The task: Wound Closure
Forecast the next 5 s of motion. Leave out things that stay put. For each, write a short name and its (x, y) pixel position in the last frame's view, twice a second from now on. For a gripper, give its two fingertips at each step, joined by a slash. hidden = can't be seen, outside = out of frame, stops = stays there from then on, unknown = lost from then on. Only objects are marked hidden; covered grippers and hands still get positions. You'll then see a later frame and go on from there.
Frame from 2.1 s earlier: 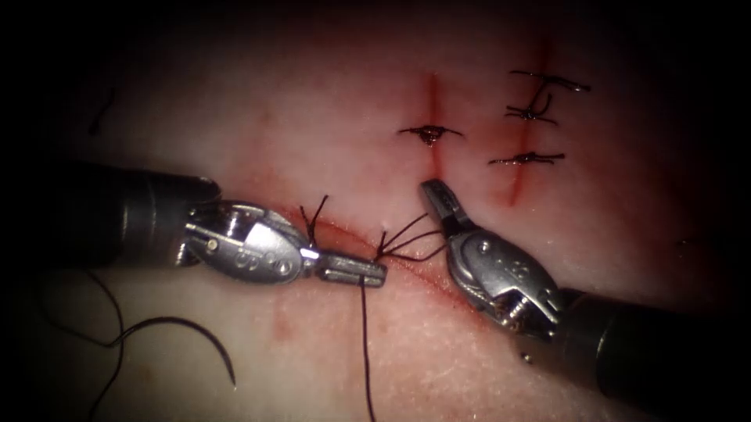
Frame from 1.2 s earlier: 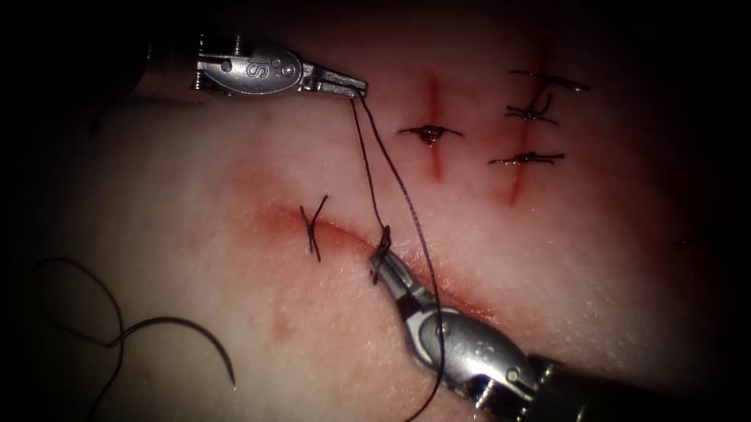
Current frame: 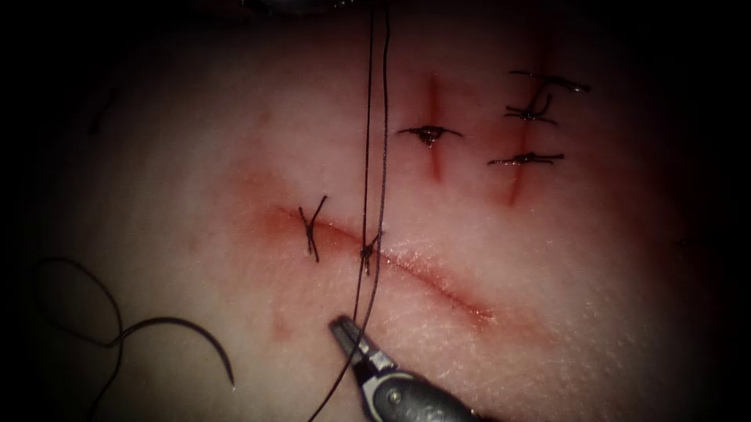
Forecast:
black suture thread: (276, 234) (270, 240) (211, 270) (188, 270) (182, 270) (180, 270) (176, 275) (177, 279) (115, 267) (141, 267) (117, 270)
left gripper: (391, 0)/(391, 0) (371, 20)/(370, 29) (298, 97)/(298, 110) (293, 91)/(292, 107) (291, 94)/(290, 111) (295, 91)/(293, 109) (291, 104)/(290, 123) (290, 124)/(289, 142) (155, 115)/(155, 130) (94, 69)/(94, 80) (68, 81)/(68, 91)
right gripper: (332, 322)/(346, 316) (300, 380)/(354, 332) (421, 414)/(464, 351) (417, 299)/(456, 237) (338, 243)/(375, 188) (320, 237)/(356, 183) (300, 230)/(336, 177) (319, 207)/(326, 198) (428, 251)/(466, 190) (503, 268)/(534, 205) (495, 257)/(530, 197)

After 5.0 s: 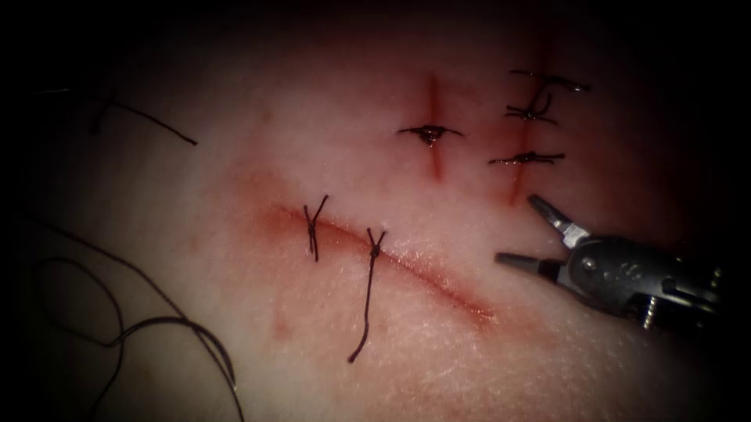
black suture thread: (117, 270) (115, 275) (115, 278) (114, 279) (111, 285) stops
short black thread piece: (364, 322) (364, 322) (364, 322) (364, 323) (367, 323) (367, 322) (372, 319) (355, 306) (348, 304) (345, 306) (341, 308)
left gripper: (68, 81)/(68, 91) outside (76, 334)/(94, 390) (294, 267)/(342, 395) (325, 286)/(371, 380) (343, 306)/(381, 390) (370, 333)/(379, 354) (355, 311)/(357, 320) (349, 305)/(351, 314) stops
right gripper: (495, 257)/(530, 197) (494, 217)/(516, 191) (469, 314)/(486, 251) (450, 320)/(472, 248) (447, 318)/(469, 247) (438, 313)/(461, 243) (426, 321)/(451, 253) (394, 321)/(407, 253) (364, 303)/(373, 250) (335, 280)/(343, 246) (307, 257)/(313, 242)

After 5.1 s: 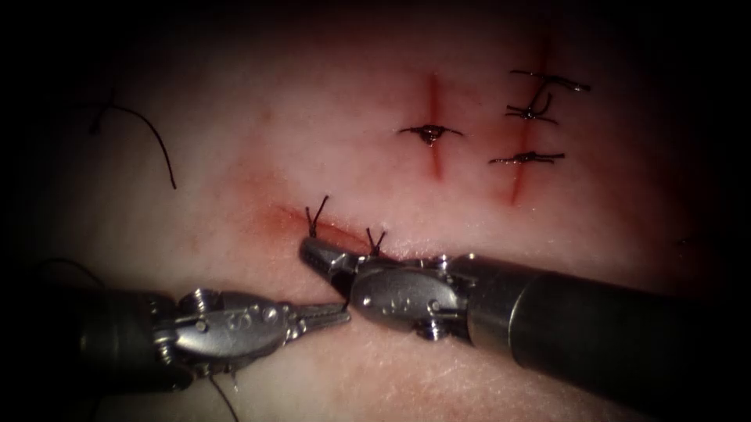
short black thread piece: (340, 308) (313, 201) (285, 93) (265, 96) (248, 128) (253, 115) (278, 136) (254, 178) (249, 176) (245, 173) (209, 207)
left gripper: (347, 307)/(350, 318) (316, 201)/(318, 210) (285, 95)/(287, 102) (256, 75)/(265, 108) (221, 66)/(241, 143) (215, 32)/(243, 123) (253, 47)/(268, 147) (253, 87)/(241, 191) (221, 92)/(239, 192) (184, 95)/(237, 190) (146, 129)/(195, 224)
right gripper: (302, 252)/(307, 241) (372, 293)/(383, 259) (442, 334)/(459, 276) (462, 352)/(487, 288) (478, 363)/(508, 299) (506, 353)/(514, 330) (493, 362)/(519, 309) (473, 338)/(505, 281) (415, 263)/(434, 230) (363, 201)/(370, 189) (372, 224)/(379, 211)

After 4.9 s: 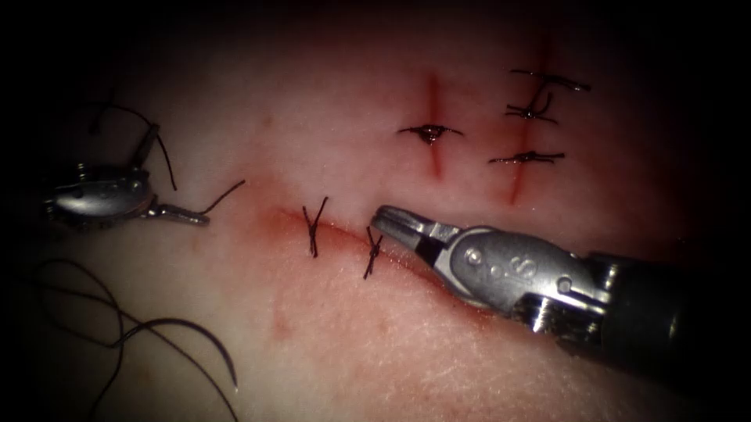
curved suture needle: (197, 336) (187, 329) (192, 338) (197, 336) (197, 336) (197, 336) (197, 336) (197, 336) (197, 332) (198, 316) (211, 280)
black suture thread: (111, 287) (106, 290) (108, 292) (111, 292) (111, 292) (111, 294) (111, 296) (109, 300) (110, 295) (111, 280) (115, 251)
short black thread piece: (214, 203) (189, 226) (194, 220) stops
left gripper: (156, 125)/(208, 220) (104, 143)/(144, 238) (80, 155)/(110, 241) (177, 186)/(197, 280) (215, 263)/(217, 356) (208, 305)/(243, 379) (201, 348)/(268, 402) (184, 356)/(263, 394) (207, 351)/(268, 377) (231, 342)/(256, 349) (246, 331)/(258, 337)
right gripper: (373, 222)/(380, 209) (367, 236)/(374, 223) (367, 246)/(373, 233) (384, 260)/(390, 249) (384, 263)/(390, 251) (375, 272)/(381, 260) (366, 281)/(373, 270) (356, 290)/(363, 278) (351, 294)/(358, 282) (347, 297)/(354, 284) (335, 296)/(349, 274)

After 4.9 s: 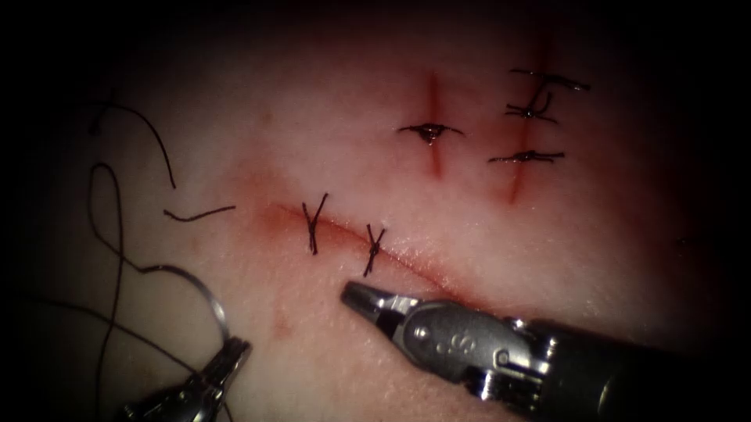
curved suture needle: (199, 291) (258, 236) (275, 224) (280, 224) (283, 221) (279, 215) (312, 214) (385, 230) (399, 235) (396, 236) (394, 238)
black suture thread: (113, 257) (124, 228) (127, 224) (129, 224) (131, 222) (136, 212) (148, 203) (176, 211) (190, 211) (200, 208) (210, 206)
left gripper: (237, 339)/(249, 345) (284, 298)/(295, 306) (302, 284)/(315, 292) (312, 282)/(326, 290) (307, 282)/(322, 290) (302, 276)/(317, 284) (274, 273)/(331, 335) (342, 260)/(386, 354) (380, 256)/(409, 332) (405, 255)/(421, 302) (429, 253)/(433, 273)
right gripper: (343, 297)/(350, 284) (303, 292)/(347, 234) (282, 241)/(334, 183) (253, 231)/(302, 175) (258, 226)/(291, 178) (259, 210)/(279, 172) (283, 188)/(302, 159) (334, 196)/(348, 170) (349, 207)/(361, 175) (355, 217)/(365, 176) (360, 227)/(369, 178)

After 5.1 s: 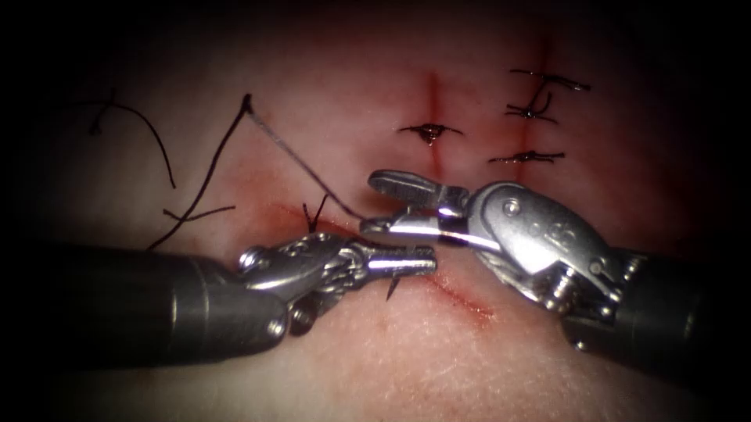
curved suture needle: (393, 238) (395, 240) (397, 242) (398, 245) (403, 244) (445, 231) (467, 220) (469, 212) (466, 213) (447, 229) (444, 238)
black suture thread: (212, 205) (220, 211) (228, 217) (230, 219) (230, 219) (247, 211) (256, 206) (257, 205) (252, 213) (237, 232) (234, 242)
left gripper: (434, 253)/(435, 267) (429, 254)/(429, 265) (424, 254)/(424, 263) (422, 258)/(422, 267) (426, 264)/(427, 274) (381, 241)/(413, 310) (369, 255)/(400, 320) (387, 299)/(391, 309) (383, 322)/(385, 331) (371, 348)/(374, 358) (370, 349)/(373, 358)
right gripper: (361, 229)/(370, 178) (369, 231)/(388, 166) (377, 234)/(407, 154) (375, 234)/(407, 151) (376, 219)/(393, 183) (419, 205)/(433, 181) (444, 190)/(458, 168) (451, 175)/(465, 155) (445, 178)/(459, 158) (433, 190)/(446, 170) (431, 195)/(445, 175)

